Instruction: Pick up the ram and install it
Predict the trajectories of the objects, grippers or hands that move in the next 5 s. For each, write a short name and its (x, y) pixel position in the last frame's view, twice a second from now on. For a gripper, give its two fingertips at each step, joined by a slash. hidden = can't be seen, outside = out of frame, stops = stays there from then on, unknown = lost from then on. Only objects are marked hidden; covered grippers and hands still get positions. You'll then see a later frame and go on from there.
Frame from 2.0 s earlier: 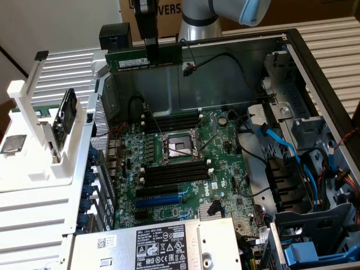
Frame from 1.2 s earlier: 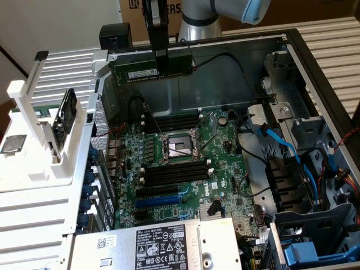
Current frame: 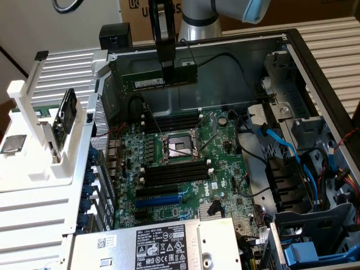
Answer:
green RAM stick: (160, 79) (162, 86) (162, 89) (162, 89) (162, 88) (162, 89) (163, 91) (164, 97) (165, 103) (166, 110) (168, 115)
black robot gripper: (169, 81)/(169, 79) (170, 88)/(170, 86) (170, 91)/(170, 89) (170, 91)/(170, 89) (170, 91)/(169, 88) (171, 92)/(170, 89) (172, 93)/(172, 91) (173, 100)/(172, 97) (174, 106)/(173, 104) (175, 112)/(174, 110) (177, 117)/(176, 115)

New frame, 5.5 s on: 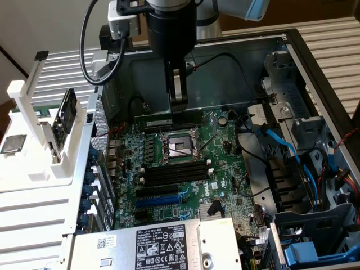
green RAM stick: (169, 120) (170, 124) (172, 129) (173, 135) (175, 141) (175, 146) (176, 151) (177, 157) (177, 160) stops
black robot gripper: (178, 123)/(178, 120) (179, 127)/(179, 125) (181, 132)/(180, 129) (182, 138)/(182, 135) (184, 143)/(183, 141) (185, 149)/(184, 147) (185, 154)/(185, 152) (186, 159)/(186, 157) (187, 162)/(186, 160) stops

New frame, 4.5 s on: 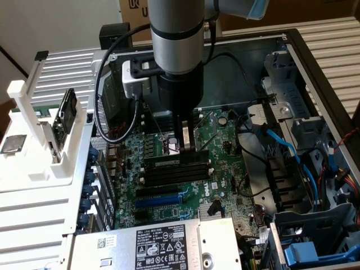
black robot gripper: (187, 163)/(186, 160) (186, 163)/(185, 161) (185, 165)/(185, 163) (185, 166)/(185, 164) (185, 166)/(184, 164) (184, 166)/(184, 164) (184, 167)/(184, 165) stops

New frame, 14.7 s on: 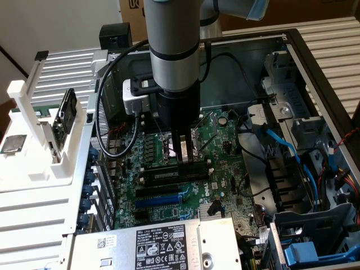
black robot gripper: (185, 175)/(184, 173) (185, 176)/(184, 172) (186, 177)/(184, 171) (185, 177)/(184, 169) (185, 175)/(183, 167) (185, 173)/(183, 166) (184, 171)/(183, 164) (184, 169)/(183, 163) stops

